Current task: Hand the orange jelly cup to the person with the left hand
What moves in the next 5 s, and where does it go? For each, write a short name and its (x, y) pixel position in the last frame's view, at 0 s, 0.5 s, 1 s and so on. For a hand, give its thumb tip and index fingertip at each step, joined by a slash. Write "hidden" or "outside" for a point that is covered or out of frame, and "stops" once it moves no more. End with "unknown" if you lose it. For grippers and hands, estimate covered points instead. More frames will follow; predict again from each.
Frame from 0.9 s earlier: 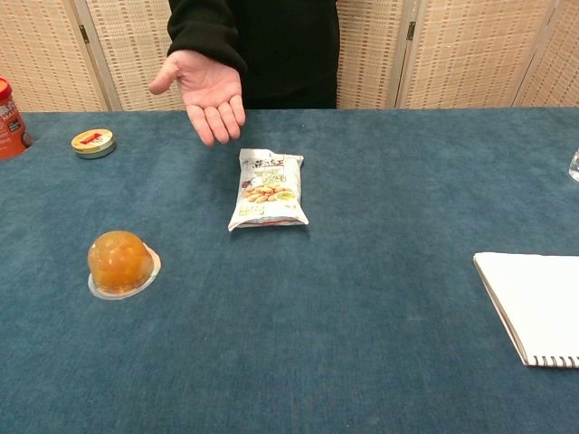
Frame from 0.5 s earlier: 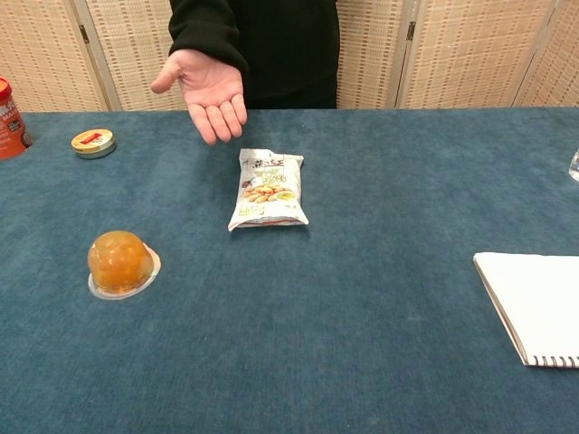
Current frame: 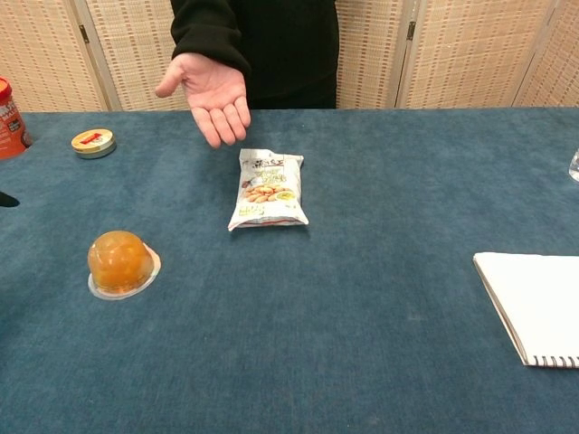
orange jelly cup: (123, 265) (123, 265) (123, 265) (123, 265) (119, 255) (105, 208) (179, 139) (220, 99) (207, 98) (198, 106) (195, 105)
left robot hand: (0, 276)/(19, 203) (54, 286)/(93, 216) (93, 293)/(140, 229) (110, 291)/(145, 243) (112, 278)/(138, 231) (100, 238)/(129, 181) (176, 168)/(203, 107) (216, 123)/(243, 75) (198, 116)/(232, 69) (169, 115)/(201, 27) (151, 115)/(182, 3)
human hand on the right: (157, 93)/(216, 146) (161, 99)/(221, 145) (161, 105)/(221, 148) (157, 111)/(215, 156) (153, 117)/(210, 159) (146, 118)/(202, 162) (145, 118)/(202, 161) (147, 121)/(208, 160) (152, 122)/(211, 149) (154, 119)/(200, 152) (158, 111)/(197, 148)

